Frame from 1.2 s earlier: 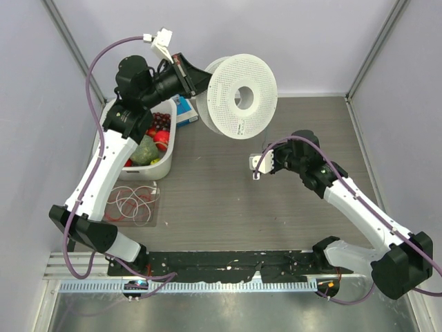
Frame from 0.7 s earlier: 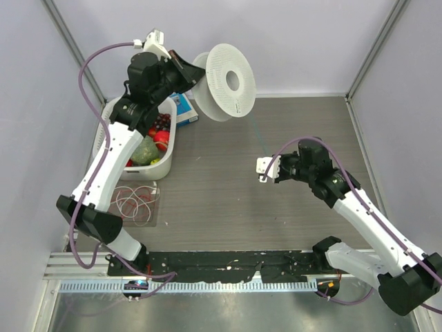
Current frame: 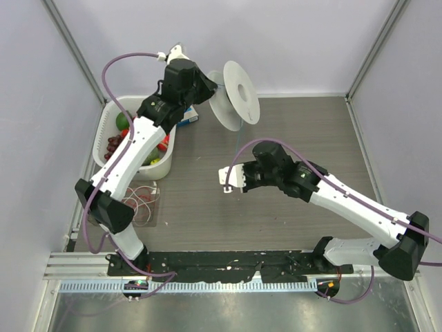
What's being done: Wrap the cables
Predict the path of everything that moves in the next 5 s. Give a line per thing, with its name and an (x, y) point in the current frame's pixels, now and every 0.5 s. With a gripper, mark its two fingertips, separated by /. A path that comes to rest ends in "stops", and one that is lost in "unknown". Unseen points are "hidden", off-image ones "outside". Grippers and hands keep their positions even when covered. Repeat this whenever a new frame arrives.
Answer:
white perforated spool: (234, 96) (234, 125) (238, 143) (236, 156) (238, 157) (241, 153) (247, 142) (255, 128) (263, 116) (262, 118) (263, 119)
thin blue cable: (240, 131) (232, 125) (235, 137) (235, 148) (235, 147) (237, 141) hidden hidden hidden hidden hidden
robot's left gripper: (214, 84)/(214, 84) (219, 118)/(220, 118) (228, 126)/(228, 126) (229, 138)/(229, 138) (230, 145)/(230, 146) (229, 133)/(229, 133) (236, 122)/(236, 122) (245, 102)/(245, 101) (252, 100)/(252, 100) (250, 107)/(250, 107) (244, 111)/(246, 108)
robot's right gripper: (239, 172)/(239, 171) (234, 143)/(234, 143) (235, 135)/(235, 135) (242, 129)/(242, 129) (252, 137)/(252, 137) (259, 139)/(259, 139) (263, 138)/(263, 138) (271, 118)/(271, 118) (274, 111)/(274, 111) (272, 114)/(272, 114) (271, 115)/(271, 115)

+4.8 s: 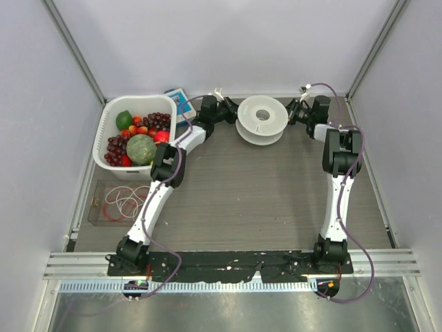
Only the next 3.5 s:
robot's left gripper: (248, 112)/(249, 111) (233, 110)/(237, 104) (233, 110)/(238, 103) (234, 106)/(240, 99) (234, 98)/(242, 90) (230, 91)/(241, 82) (225, 94)/(241, 89) (193, 110)/(214, 116)
robot's right gripper: (271, 116)/(271, 116) (279, 115)/(279, 115) (283, 114)/(283, 114) (285, 118)/(286, 119) (289, 117)/(293, 122) (300, 117)/(307, 124) (310, 110)/(320, 115) (301, 118)/(318, 114)

